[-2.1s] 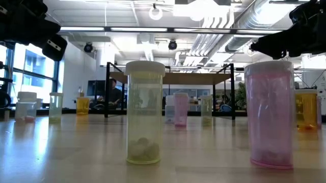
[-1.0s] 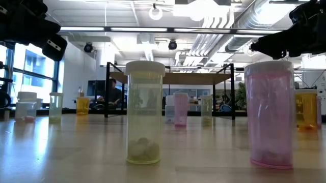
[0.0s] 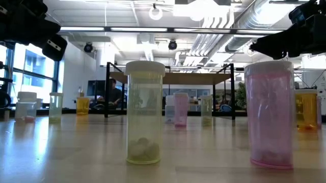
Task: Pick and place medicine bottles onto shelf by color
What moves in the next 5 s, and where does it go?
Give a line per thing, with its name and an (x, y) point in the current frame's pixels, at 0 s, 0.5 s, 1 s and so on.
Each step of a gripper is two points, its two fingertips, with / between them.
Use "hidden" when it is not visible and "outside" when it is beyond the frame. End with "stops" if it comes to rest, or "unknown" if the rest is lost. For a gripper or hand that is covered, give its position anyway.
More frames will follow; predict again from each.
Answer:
pale yellow pill bottle: (206, 111) (206, 111) (206, 111) (206, 111) (206, 111) (206, 111) (206, 111) (206, 111) (206, 111) (206, 111) (203, 101)
robot's left gripper: (58, 28)/(58, 28) (58, 26)/(58, 26) (58, 27)/(58, 27) (58, 27)/(58, 27) (63, 29)/(63, 29) stops
robot's right gripper: (257, 42)/(250, 48) (257, 38)/(250, 48) (256, 36)/(250, 50) outside/(255, 14) (243, 6)/(240, 18) (229, 48)/(226, 56) (213, 70)/(212, 74) (206, 88)/(206, 90) (204, 101)/(204, 102) stops

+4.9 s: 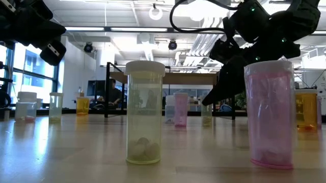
pale yellow pill bottle: (206, 111) (188, 63) (192, 65) (196, 68) (200, 70) (200, 72) stops
robot's left gripper: (64, 30)/(64, 30) (67, 32)/(67, 32) (67, 32)/(67, 32) (67, 32)/(67, 32) (67, 32)/(67, 32) (67, 32)/(67, 32) (67, 32)/(67, 32) (67, 32)/(67, 32) (67, 32)/(67, 32) (69, 40)/(63, 34) (75, 50)/(63, 36)
robot's right gripper: (203, 104)/(203, 104) (187, 52)/(188, 54) (189, 30)/(191, 31) (200, 44)/(203, 45) (196, 64)/(200, 65) (197, 69)/(201, 69) (197, 69)/(202, 69) (196, 68)/(202, 69) (194, 60)/(200, 61) (199, 48)/(205, 49) (210, 29)/(215, 31)

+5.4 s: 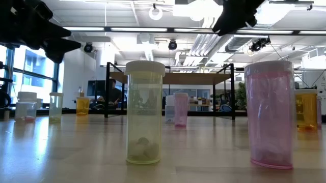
clear bottle with white cap: (26, 107) (26, 107) (26, 107) (26, 107) (26, 107) (26, 107) (26, 107) (36, 97) (53, 80) (69, 63) (94, 57)
robot's left gripper: (81, 45)/(72, 35) (83, 27)/(78, 15) (62, 51)/(57, 43) (44, 73)/(41, 68) (35, 81)/(36, 79) (27, 91)/(28, 92) (25, 96)/(24, 99) (23, 98)/(22, 99) (31, 94)/(30, 95) (63, 61)/(64, 61) (97, 33)/(100, 32)
robot's right gripper: (213, 31)/(217, 35) (211, 45)/(216, 48) (209, 43)/(214, 47) stops

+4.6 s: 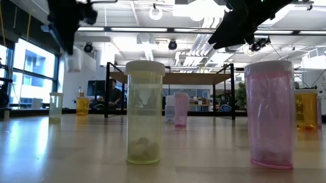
clear bottle with white cap: (73, 59) (99, 57) (125, 54) (131, 67) hidden hidden hidden hidden hidden hidden hidden
robot's left gripper: (71, 53)/(73, 53) (102, 33)/(106, 32) (124, 48)/(128, 47) (128, 64)/(131, 63) (129, 67)/(133, 66) (130, 66)/(136, 65) (129, 47)/(134, 45) (135, 33)/(139, 27) (135, 42)/(136, 35) (133, 48)/(132, 39) (132, 50)/(129, 41)
robot's right gripper: (209, 43)/(213, 48) (209, 43)/(213, 48) (210, 45)/(215, 50) (210, 45)/(215, 50) (210, 45)/(215, 50) (210, 45)/(215, 50) (211, 45)/(215, 50) (212, 45)/(216, 51) (213, 42)/(217, 49) (204, 38)/(205, 46) (189, 52)/(189, 59)

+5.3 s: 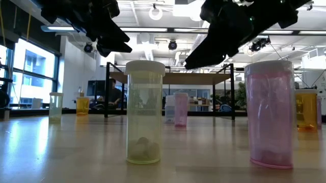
pink pill bottle: (181, 110) (181, 110) (181, 110) (181, 110) (176, 95) (171, 81) (164, 48) (172, 43) (183, 59) (181, 69) (182, 71)
robot's right gripper: (187, 63)/(186, 68) (179, 85)/(179, 87) (177, 92)/(177, 93) (177, 94)/(177, 96) (179, 97)/(179, 98) (172, 75)/(172, 77) (161, 36)/(163, 38) (170, 35)/(173, 37) (181, 54)/(185, 55) (177, 63)/(181, 63) (179, 64)/(183, 65)

